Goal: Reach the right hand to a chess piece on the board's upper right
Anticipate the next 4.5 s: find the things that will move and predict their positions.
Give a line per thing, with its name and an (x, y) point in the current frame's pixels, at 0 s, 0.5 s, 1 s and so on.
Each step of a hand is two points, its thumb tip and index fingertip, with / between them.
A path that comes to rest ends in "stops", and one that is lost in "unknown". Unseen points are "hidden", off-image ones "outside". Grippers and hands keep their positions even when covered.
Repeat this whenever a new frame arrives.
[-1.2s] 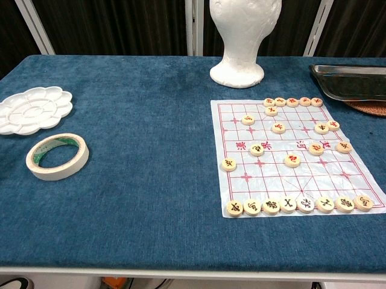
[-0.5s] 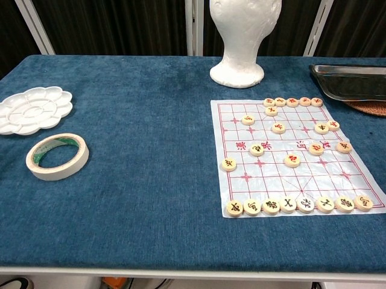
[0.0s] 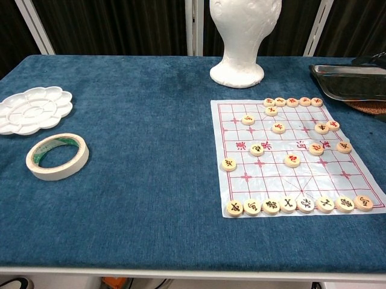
round wooden chess piece with black character: (321, 128) (321, 128) (321, 128) (321, 128) (322, 129) (322, 124) (317, 123) (311, 123) (307, 126) (305, 127)
silver and black robot hand: (375, 117)/(353, 63) (346, 126)/(325, 91) (333, 132)/(316, 110) (327, 136)/(315, 119) (325, 136)/(318, 123) (326, 131)/(318, 118) (321, 129)/(314, 116) (315, 129)/(307, 117) (311, 132)/(303, 120) (318, 123)/(301, 96)

